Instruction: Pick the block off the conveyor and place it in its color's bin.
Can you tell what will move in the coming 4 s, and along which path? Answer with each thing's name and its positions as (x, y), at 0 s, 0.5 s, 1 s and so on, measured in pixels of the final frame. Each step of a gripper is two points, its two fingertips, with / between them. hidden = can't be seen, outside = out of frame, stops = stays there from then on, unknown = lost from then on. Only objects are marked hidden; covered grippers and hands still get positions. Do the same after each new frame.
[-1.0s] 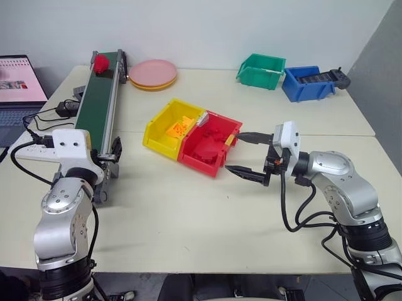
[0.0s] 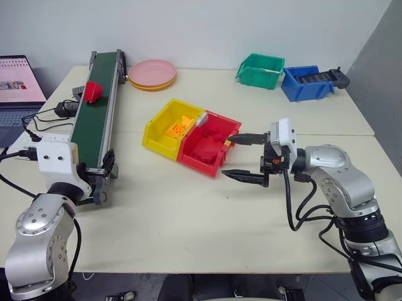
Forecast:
red block: (93, 92) (88, 111) (83, 132) (79, 156) (84, 167) (114, 138) (181, 140) (209, 144) (210, 144)
left gripper: (112, 149)/(73, 145) (101, 150)/(65, 146) (88, 152)/(54, 147) (87, 159)/(55, 155) (99, 164)/(73, 160) (132, 133)/(105, 128) (196, 128)/(177, 117) (214, 132)/(198, 117) (190, 147)/(170, 128)
right gripper: (221, 172)/(227, 139) (218, 178)/(221, 142) (217, 183)/(218, 145) (216, 186)/(216, 147) (218, 185)/(219, 146) (226, 179)/(229, 142) (245, 171)/(258, 138) (251, 167)/(268, 136) (249, 166)/(266, 135)

